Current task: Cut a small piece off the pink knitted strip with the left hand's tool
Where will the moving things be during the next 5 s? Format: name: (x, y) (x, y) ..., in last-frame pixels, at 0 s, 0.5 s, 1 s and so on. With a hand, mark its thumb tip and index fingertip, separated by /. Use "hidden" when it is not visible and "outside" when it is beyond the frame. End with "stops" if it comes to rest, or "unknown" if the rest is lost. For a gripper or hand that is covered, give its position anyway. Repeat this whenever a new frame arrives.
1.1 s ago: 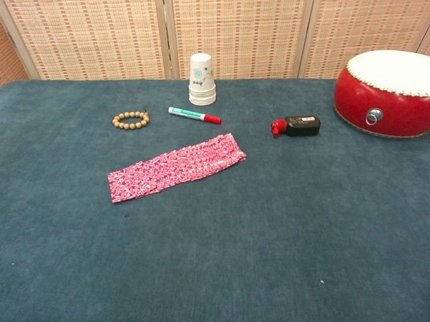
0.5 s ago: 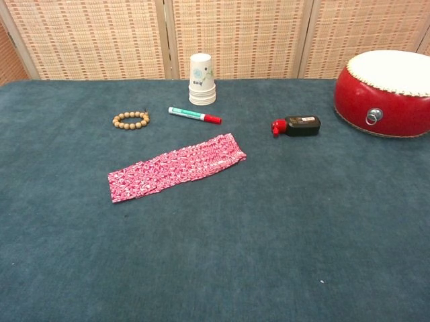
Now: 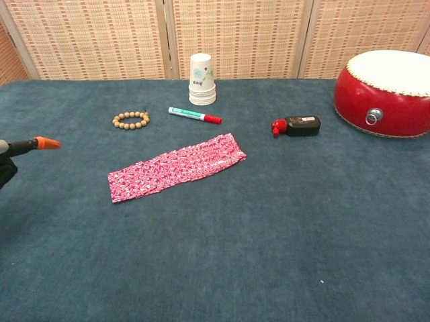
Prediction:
pink patterned card: (125, 184) (125, 184) (125, 184) (125, 184) (121, 186) (103, 186) (63, 185) (27, 193) (15, 203) stops
robot hand with orange fingertip: (7, 159)/(60, 145) (72, 176)/(125, 161) (107, 185)/(152, 173) (102, 187)/(140, 183) (95, 186)/(128, 191) (77, 185)/(107, 192) (37, 182)/(67, 190) (26, 171)/(53, 182) (65, 163)/(95, 170) (97, 172)/(127, 176) (103, 179)/(132, 184)

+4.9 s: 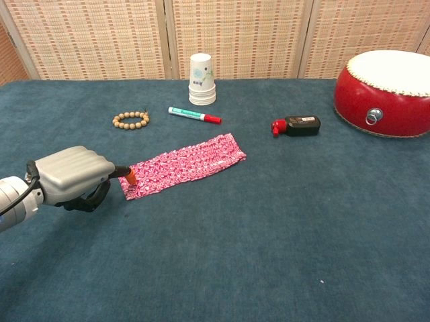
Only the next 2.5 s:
pink patterned card: (135, 181) (126, 178) (94, 174) (54, 172) stops
robot hand with orange fingertip: (105, 179)/(134, 184) (94, 178)/(123, 184) (63, 177)/(95, 180) (26, 168)/(52, 176) (38, 154)/(71, 158) outside

